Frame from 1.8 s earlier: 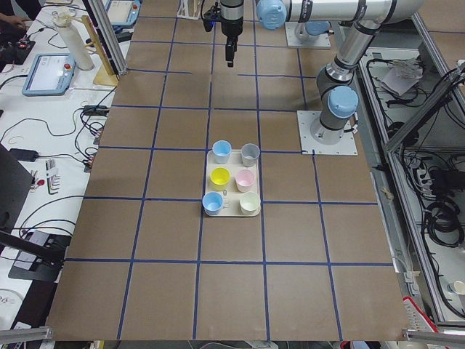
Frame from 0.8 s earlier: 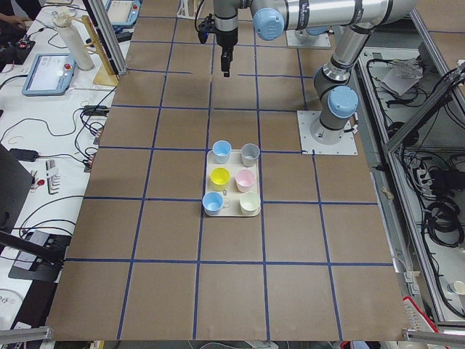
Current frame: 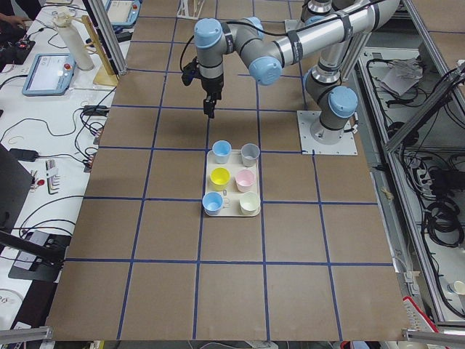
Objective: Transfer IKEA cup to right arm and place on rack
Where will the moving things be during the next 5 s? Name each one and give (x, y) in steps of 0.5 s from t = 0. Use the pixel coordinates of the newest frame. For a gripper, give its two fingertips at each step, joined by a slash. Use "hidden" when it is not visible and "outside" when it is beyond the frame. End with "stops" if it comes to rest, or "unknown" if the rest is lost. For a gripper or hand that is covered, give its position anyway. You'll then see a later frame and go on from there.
light blue cup: (222, 152) (222, 152) (222, 152) (222, 152) (220, 148) (217, 142) (214, 137) hidden hidden hidden hidden
robot's left gripper: (212, 118)/(219, 102) (212, 142)/(220, 129) (212, 150)/(220, 138) (210, 157)/(218, 145) (212, 160)/(219, 149) (213, 153)/(214, 152) (210, 139)/(210, 138) (210, 91)/(210, 91) (215, 49)/(215, 48) (220, 18)/(220, 17) outside

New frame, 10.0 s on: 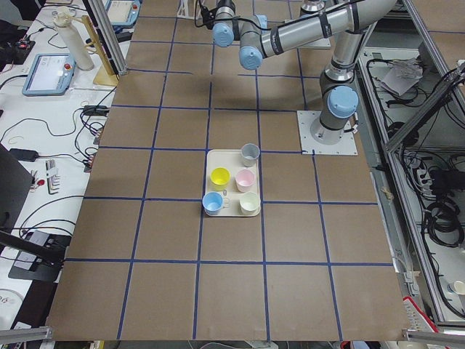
robot's left gripper: outside outside outside outside outside outside outside outside (222, 22)/(214, 6) (210, 57)/(204, 39) (219, 75)/(216, 58)

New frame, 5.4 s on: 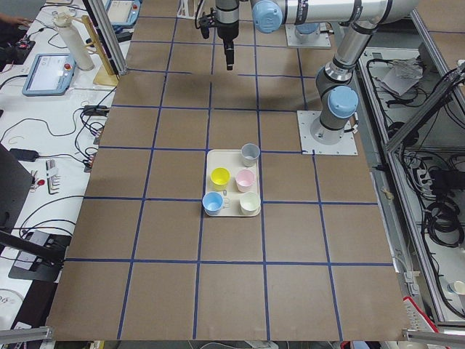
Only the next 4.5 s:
robot's left gripper: (231, 70)/(229, 55) (240, 70)/(239, 56) (239, 72)/(239, 57) (237, 72)/(236, 58) (236, 72)/(236, 58) (240, 71)/(240, 56) (244, 69)/(244, 54) (248, 65)/(247, 51) stops

